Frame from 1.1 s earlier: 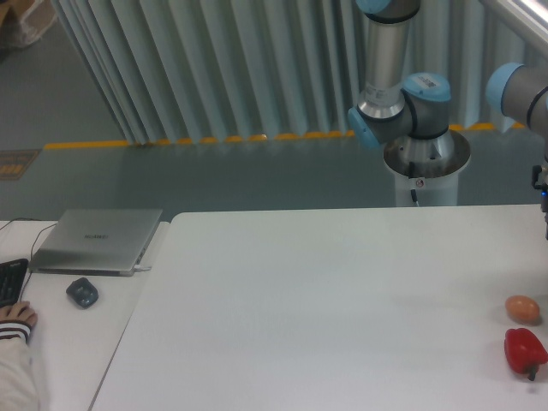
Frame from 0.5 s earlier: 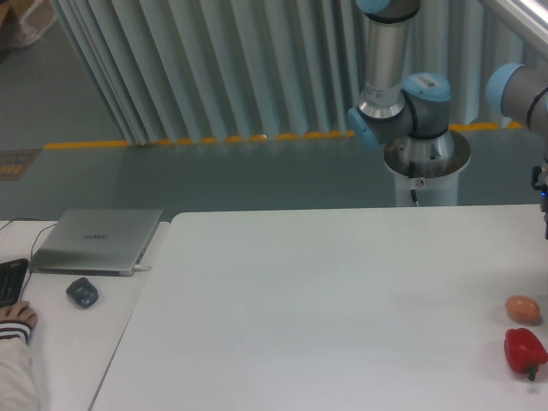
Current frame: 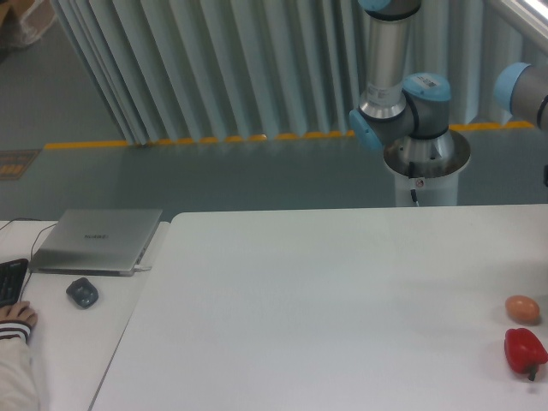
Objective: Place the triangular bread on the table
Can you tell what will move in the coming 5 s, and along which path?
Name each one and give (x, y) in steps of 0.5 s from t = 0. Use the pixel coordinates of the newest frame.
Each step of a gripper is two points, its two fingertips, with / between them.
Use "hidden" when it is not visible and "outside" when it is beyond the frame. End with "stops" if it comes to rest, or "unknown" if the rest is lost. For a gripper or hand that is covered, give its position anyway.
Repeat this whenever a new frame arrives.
triangular bread: hidden hidden hidden hidden hidden hidden hidden hidden hidden (502, 265) (465, 299)
gripper: outside outside outside outside outside outside outside outside outside (540, 249)/(540, 249) (468, 289)/(468, 289)

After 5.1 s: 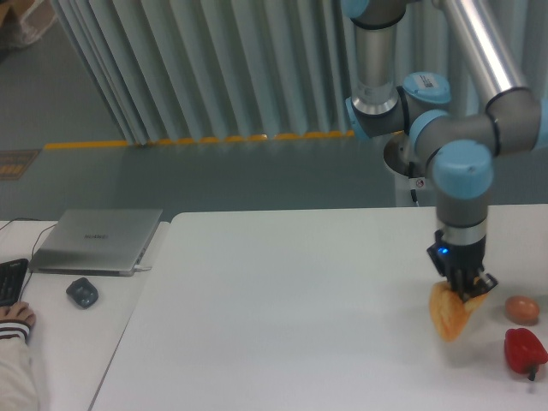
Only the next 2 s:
triangular bread: (455, 308) (444, 322) (441, 320) (438, 319) (435, 317)
gripper: (461, 298)/(461, 298) (474, 313)/(436, 287) (486, 308)/(446, 284) (502, 291)/(473, 261) outside/(530, 245)

